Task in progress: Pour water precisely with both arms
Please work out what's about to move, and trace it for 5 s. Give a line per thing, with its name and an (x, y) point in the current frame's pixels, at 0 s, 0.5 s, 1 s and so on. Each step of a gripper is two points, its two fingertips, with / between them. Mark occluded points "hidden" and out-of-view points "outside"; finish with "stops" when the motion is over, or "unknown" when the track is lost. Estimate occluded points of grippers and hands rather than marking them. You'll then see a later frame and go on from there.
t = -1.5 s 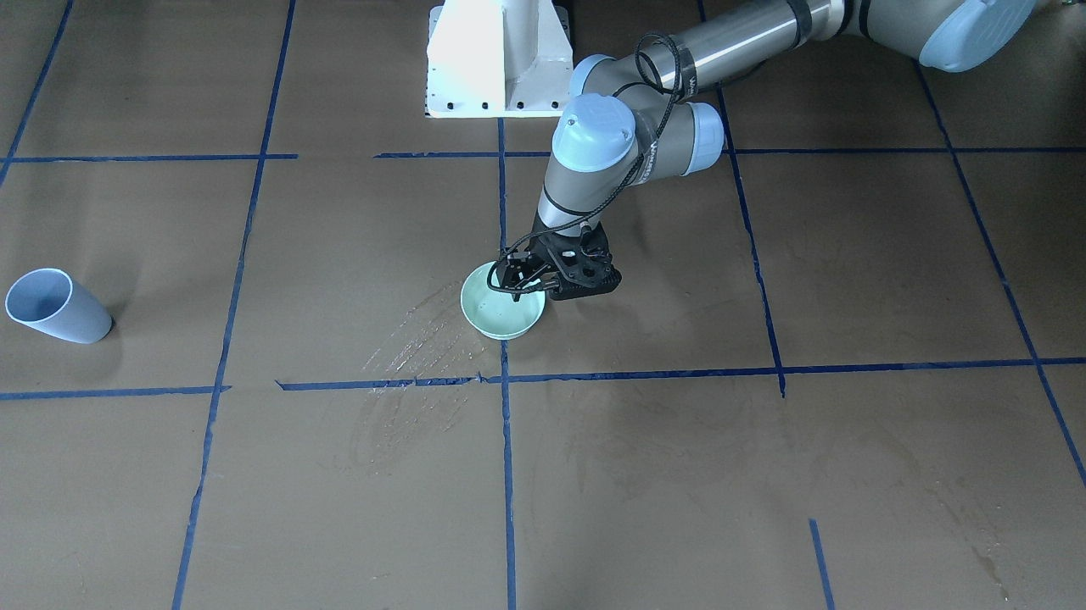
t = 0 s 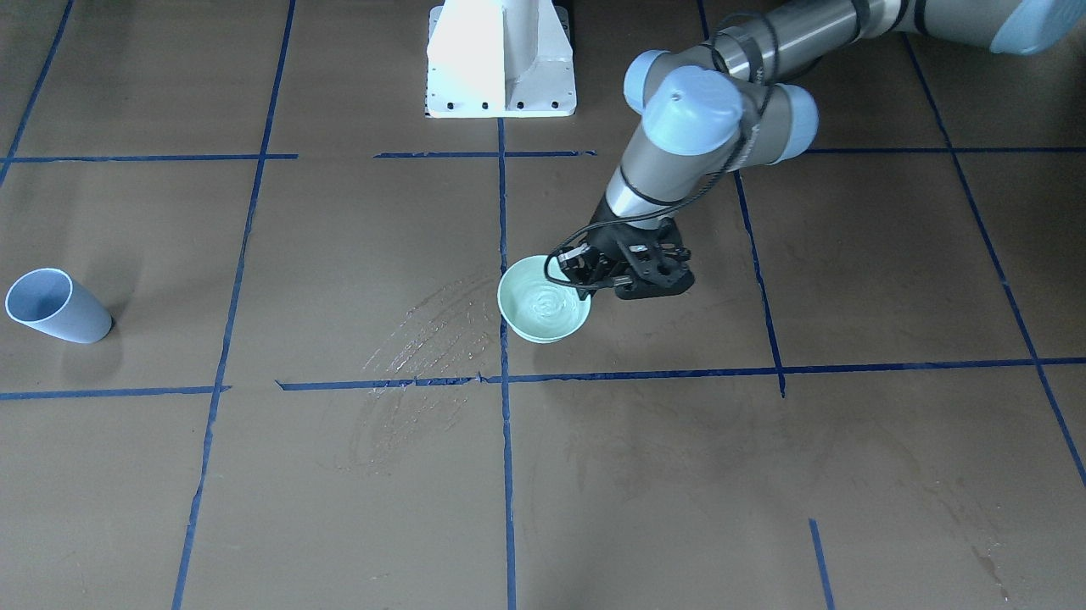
pale green bowl: (543, 300) (653, 288) (764, 275) (874, 263) (882, 266) (887, 270) stops
robot's left gripper: (580, 299)/(578, 299) (709, 296)/(707, 296) (855, 280)/(854, 279) (909, 270)/(908, 269) (918, 274)/(916, 274) (919, 275)/(918, 275) (922, 277)/(920, 277) (933, 283)/(919, 281) (957, 285)/(916, 279) (1024, 287)/(971, 277) outside/(1043, 255)

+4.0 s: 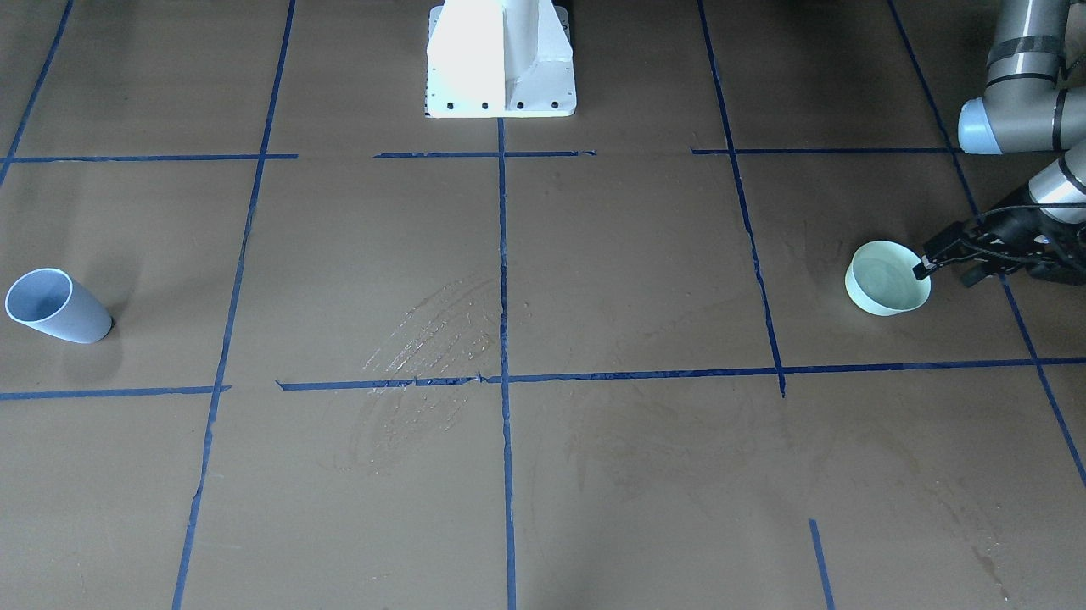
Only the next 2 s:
robot's left gripper: (961, 285)/(918, 278) (1030, 286)/(976, 276) outside/(1051, 251) outside outside

